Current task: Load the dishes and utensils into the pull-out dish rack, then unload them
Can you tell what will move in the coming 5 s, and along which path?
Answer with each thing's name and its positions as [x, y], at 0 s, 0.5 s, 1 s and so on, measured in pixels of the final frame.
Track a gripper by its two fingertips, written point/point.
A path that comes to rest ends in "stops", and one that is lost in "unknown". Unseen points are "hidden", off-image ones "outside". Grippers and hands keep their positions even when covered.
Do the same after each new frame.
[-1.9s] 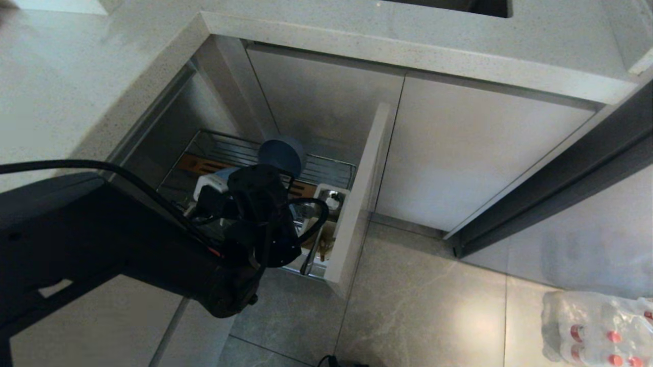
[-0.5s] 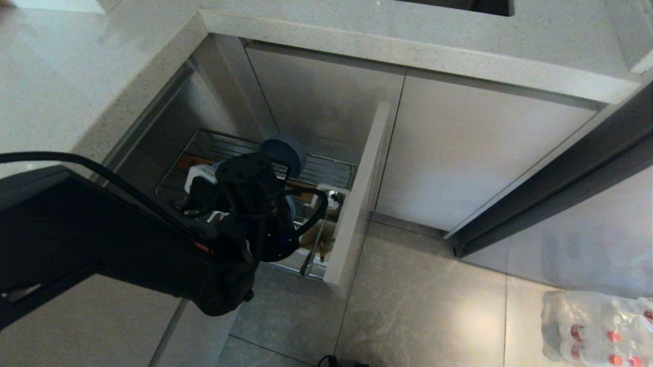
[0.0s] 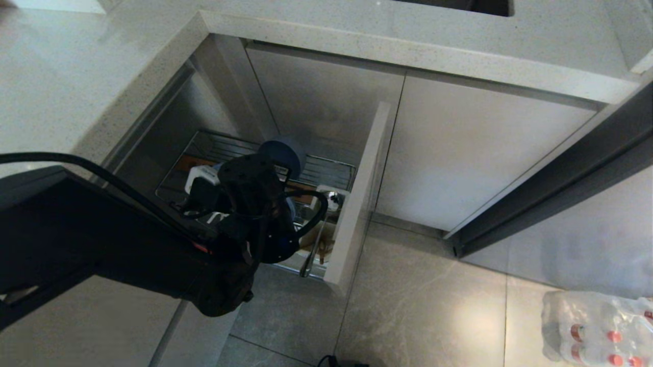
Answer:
robot's left gripper: [261, 169]/[262, 168] [263, 173]/[264, 172] [264, 174]/[265, 173] [263, 180]/[267, 170] [256, 188]/[271, 157] [251, 192]/[273, 152] [246, 187]/[270, 141] [239, 165]/[253, 137] [246, 140]/[247, 139] [219, 91]/[220, 90] [128, 22]/[130, 21]

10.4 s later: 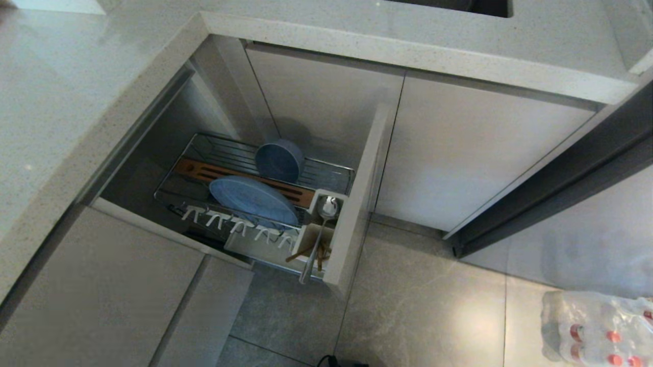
robot's left gripper: outside outside [49, 113]/[50, 111] [169, 154]/[170, 153] [217, 170]/[218, 169] [238, 182]/[239, 181] [236, 198]/[263, 178] [239, 201]/[276, 173] [237, 205]/[277, 175] [235, 205]/[276, 175] [249, 195]/[263, 184]

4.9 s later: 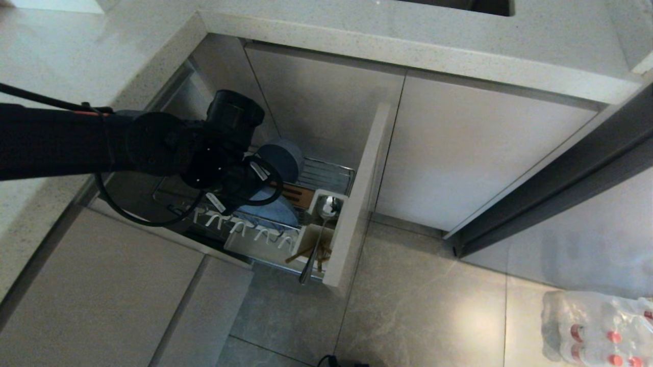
blue plate: [254, 203] [244, 200] [234, 195] [213, 168] [207, 139] [129, 75] [15, 13] hidden hidden hidden hidden
robot's left gripper: [244, 199]/[267, 181] [251, 191]/[259, 185] [251, 181]/[257, 176] [249, 156]/[253, 152] [272, 150]/[277, 145] [149, 48]/[154, 43] outside outside outside outside outside

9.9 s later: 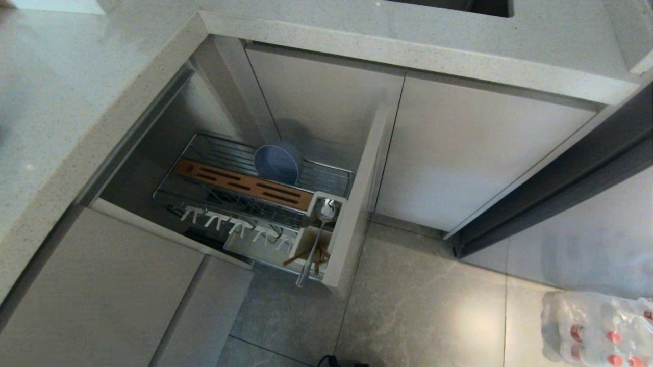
robot's left gripper: outside outside [12, 251]/[13, 250] [89, 262]/[90, 262] [180, 259]/[181, 259] [229, 254]/[230, 253] [263, 252]/[264, 252] [271, 254]/[283, 252] [263, 261]/[298, 256] [266, 266]/[308, 260] [267, 274]/[312, 268]

